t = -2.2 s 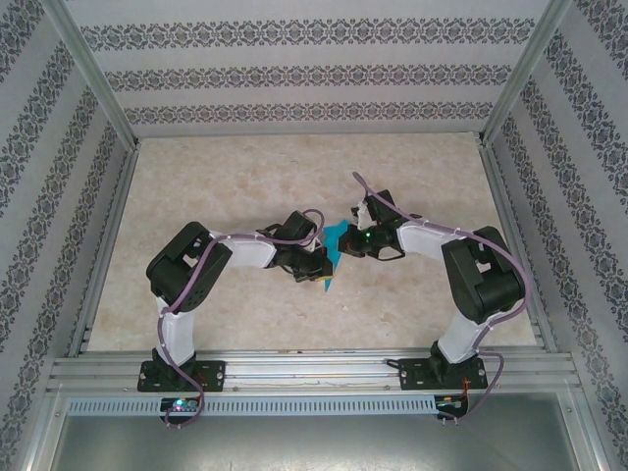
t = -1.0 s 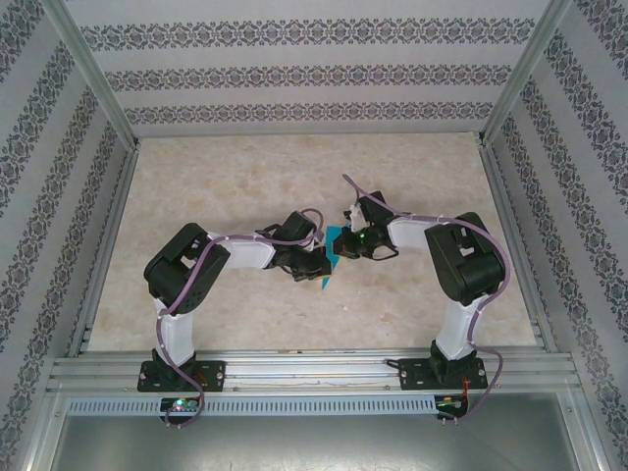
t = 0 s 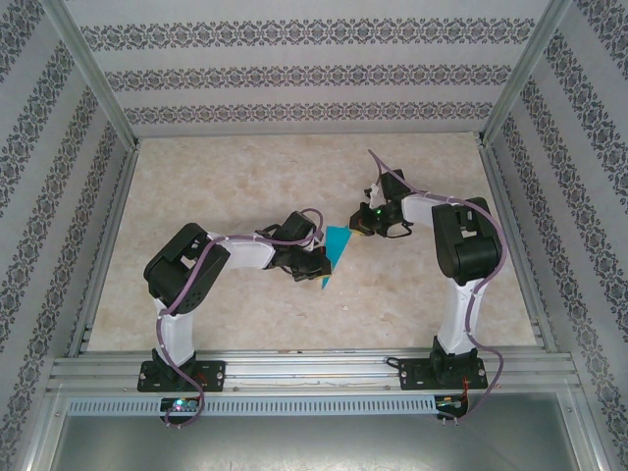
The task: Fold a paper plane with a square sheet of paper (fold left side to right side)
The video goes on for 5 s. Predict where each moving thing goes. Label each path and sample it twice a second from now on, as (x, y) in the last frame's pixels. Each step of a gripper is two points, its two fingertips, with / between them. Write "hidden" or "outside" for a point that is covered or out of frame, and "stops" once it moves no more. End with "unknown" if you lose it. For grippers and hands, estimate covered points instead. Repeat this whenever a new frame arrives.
robot's left gripper: (329, 276)/(329, 276) (329, 276)/(329, 276) (329, 276)/(329, 276) (333, 268)/(333, 268) (337, 265)/(337, 265) (332, 275)/(332, 275) (326, 291)/(326, 291) (307, 257)/(310, 256) (270, 234)/(281, 230) (250, 239)/(265, 232) (249, 240)/(264, 233)
robot's right gripper: (351, 228)/(351, 228) (360, 214)/(360, 214) (336, 242)/(336, 242) (337, 245)/(337, 245) (337, 245)/(337, 245) (337, 248)/(337, 248) (337, 247)/(337, 247) (335, 236)/(337, 237) (328, 215)/(345, 215) (318, 233)/(337, 229) (327, 236)/(338, 234)

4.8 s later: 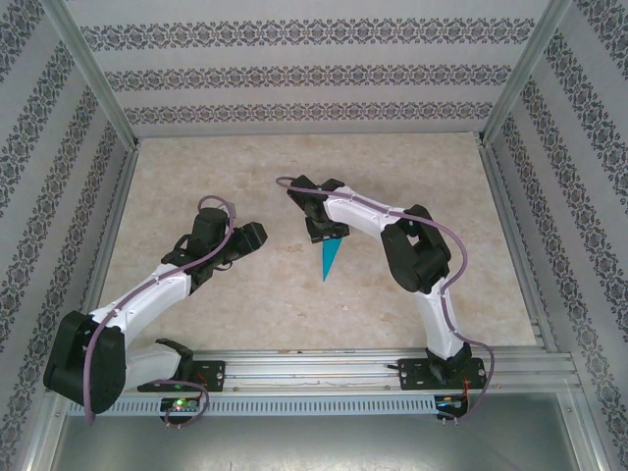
teal folded paper: (332, 242) (332, 239) (320, 231) (302, 235) (308, 235) (313, 236) stops
robot's left gripper: (249, 240)/(264, 233) (249, 241)/(263, 234) (233, 235)/(252, 226) (222, 230)/(242, 220) (225, 232)/(245, 223) (227, 235)/(247, 225) (227, 235)/(248, 225) (223, 235)/(245, 224) stops
robot's right gripper: (323, 237)/(340, 233) (336, 235)/(336, 235) (328, 215)/(328, 215) (312, 230)/(312, 230) (321, 233)/(321, 233) (322, 232)/(325, 233) (327, 230)/(339, 233) (310, 239)/(325, 240) (313, 245)/(324, 245) (317, 248)/(323, 248) (315, 252)/(319, 252)

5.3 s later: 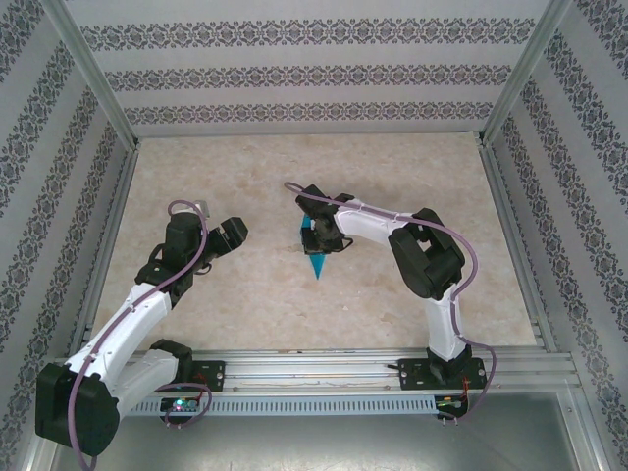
teal folded paper: (315, 236) (318, 209) (327, 195) (328, 200) stops
robot's left gripper: (220, 236)/(242, 225) (216, 238)/(240, 228) (217, 242)/(241, 233) (218, 243)/(242, 234) (217, 242)/(242, 234) (217, 239)/(242, 230) (215, 236)/(241, 227) (203, 232)/(234, 221) (186, 228)/(219, 215) stops
robot's right gripper: (314, 252)/(316, 252) (321, 219)/(321, 219) (327, 207)/(327, 207) (329, 214)/(329, 214) (323, 216)/(335, 215) (325, 216)/(338, 215) (324, 211)/(339, 211) (331, 207)/(359, 202) (390, 226)/(428, 229) (414, 237)/(450, 242) (403, 220)/(437, 221)

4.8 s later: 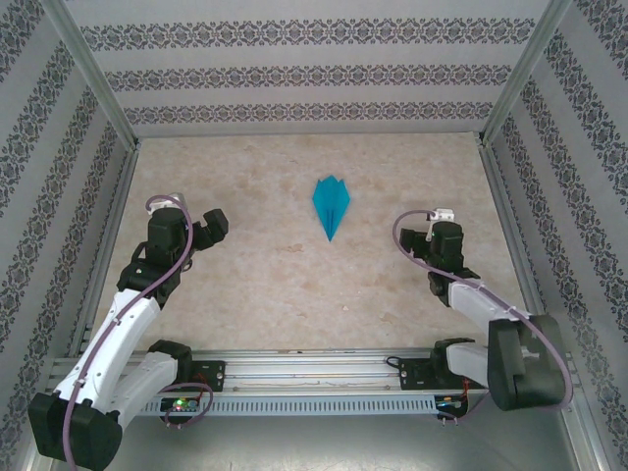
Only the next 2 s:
robot's left gripper: (184, 229)/(218, 216) (178, 225)/(213, 214) (161, 231)/(199, 226) (182, 229)/(216, 230) (189, 217)/(222, 219)
robot's right gripper: (409, 230)/(444, 234) (400, 219)/(433, 218) (406, 214)/(439, 214) stops

